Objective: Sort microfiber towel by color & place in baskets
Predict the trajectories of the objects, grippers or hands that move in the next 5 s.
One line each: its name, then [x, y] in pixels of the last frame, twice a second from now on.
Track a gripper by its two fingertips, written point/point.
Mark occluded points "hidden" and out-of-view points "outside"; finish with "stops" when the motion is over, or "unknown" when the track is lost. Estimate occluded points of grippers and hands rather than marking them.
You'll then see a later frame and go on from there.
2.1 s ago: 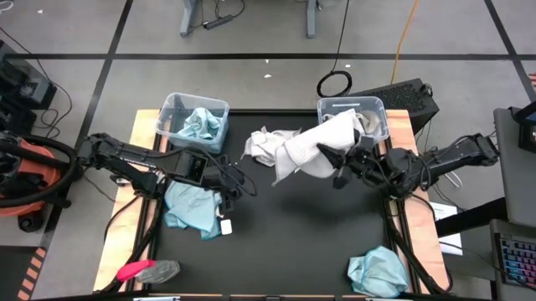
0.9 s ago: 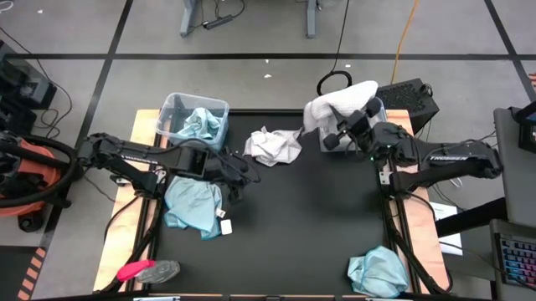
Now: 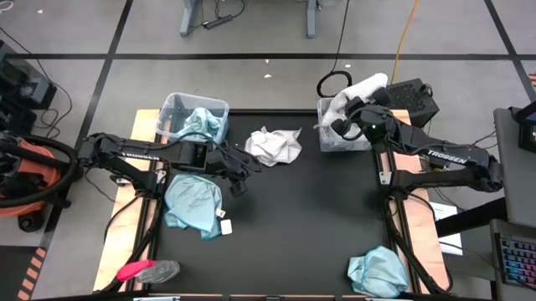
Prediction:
white microfiber towel: [352, 102] [352, 108] [349, 115] [347, 119] [346, 123] stops
robot's right gripper: [347, 96]/[347, 96] [351, 104]/[351, 104] [343, 116]/[343, 116] [341, 119]/[341, 119] [338, 120]/[341, 118] [338, 118]/[349, 112] [346, 120]/[352, 117] [339, 115]/[339, 115] [333, 131]/[334, 130] [336, 123]/[344, 117] [345, 113]/[350, 109]

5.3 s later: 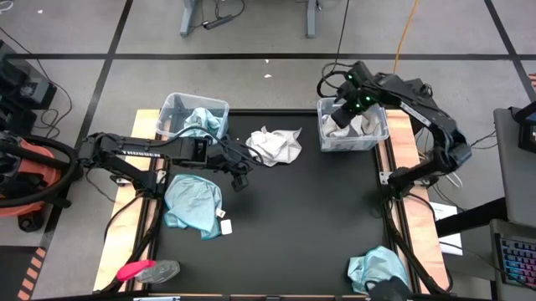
robot's left gripper: [249, 159]/[253, 169] [249, 159]/[253, 168] [249, 158]/[253, 168] [248, 155]/[252, 165] [249, 155]/[253, 164] [248, 155]/[252, 164] [248, 153]/[252, 163] [248, 153]/[252, 162] [248, 153]/[252, 163] [248, 151]/[252, 161] [253, 143]/[257, 152]
robot's right gripper: [341, 114]/[342, 114] [343, 123]/[343, 123] [341, 126]/[341, 126] [346, 116]/[347, 116] [345, 126]/[349, 126] [337, 136]/[340, 136] [336, 134]/[340, 134] [342, 126]/[346, 126] [344, 118]/[347, 118] [345, 121]/[347, 119] [342, 135]/[342, 133]

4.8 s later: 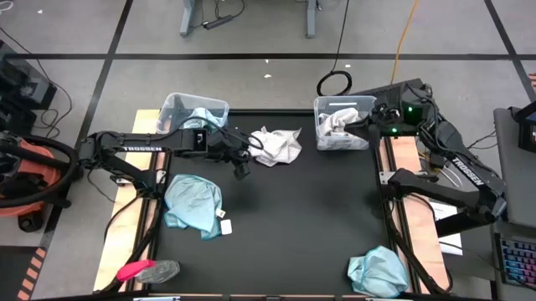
white microfiber towel: [273, 146] [273, 146] [274, 146] [275, 147] [276, 150] [277, 154] [275, 170] [273, 190] [273, 194] [274, 190] [274, 185]
robot's left gripper: [249, 148]/[253, 157] [259, 144]/[263, 153] [268, 146]/[272, 155] [265, 151]/[272, 162] [268, 159]/[269, 160] [272, 151]/[272, 152] [267, 156]/[267, 157] [266, 175]/[265, 177] [258, 179]/[256, 181] [262, 182]/[261, 184] [268, 173]/[268, 175]
robot's right gripper: [344, 129]/[344, 127] [341, 144]/[341, 138] [342, 156]/[342, 146] [342, 161]/[342, 150] [343, 164]/[342, 154] [343, 167]/[341, 158] [339, 163]/[335, 153] [330, 171]/[325, 160] [323, 179]/[317, 168] [317, 187]/[309, 174] [303, 186]/[297, 171]

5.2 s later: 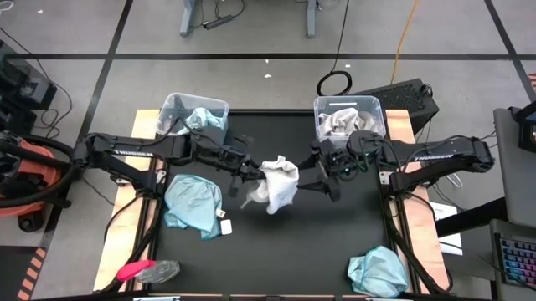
white microfiber towel: [275, 183] [274, 184] [272, 183] [271, 181] [272, 178] [275, 178] [283, 175] [296, 167] [311, 156] [328, 140] [342, 123]
robot's left gripper: [272, 174]/[271, 176] [277, 173]/[277, 174] [284, 174]/[284, 175] [285, 171]/[284, 174] [285, 168]/[283, 179] [283, 170]/[281, 182] [279, 173]/[278, 184] [270, 176]/[269, 188] [264, 178]/[263, 189] [258, 173]/[259, 184] [256, 171]/[258, 182]
robot's right gripper: [298, 186]/[292, 169] [288, 183]/[284, 166] [280, 184]/[276, 168] [278, 179]/[277, 174] [277, 177]/[277, 175] [280, 178]/[280, 176] [287, 176]/[286, 173] [301, 168]/[300, 165] [317, 159]/[317, 156] [330, 146]/[330, 144] [342, 129]/[343, 127]

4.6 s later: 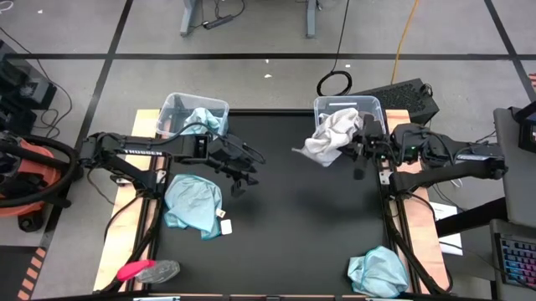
white microfiber towel: [331, 136] [344, 120] [358, 105] [366, 102] [363, 102] [360, 102] [359, 106] [357, 112] [353, 118] [350, 123] [347, 125]
robot's right gripper: [331, 144]/[332, 141] [345, 125]/[346, 123] [357, 110]/[359, 108] [364, 103]/[367, 101] [361, 103]/[364, 101] [356, 103]/[358, 101] [358, 108]/[360, 106] [354, 113]/[356, 112] [352, 120]/[354, 118] [349, 128]/[351, 126] [344, 134]/[347, 132]

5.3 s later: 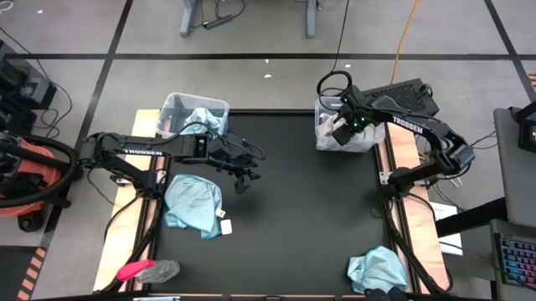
robot's right gripper: [344, 133]/[347, 130] [345, 129]/[349, 126] [344, 130]/[351, 126] [342, 133]/[351, 126] [348, 130]/[350, 128] [343, 130]/[343, 130] [339, 137]/[339, 137] [341, 129]/[345, 127] [339, 134]/[344, 129] [344, 156]/[342, 149] [360, 186]/[351, 177]

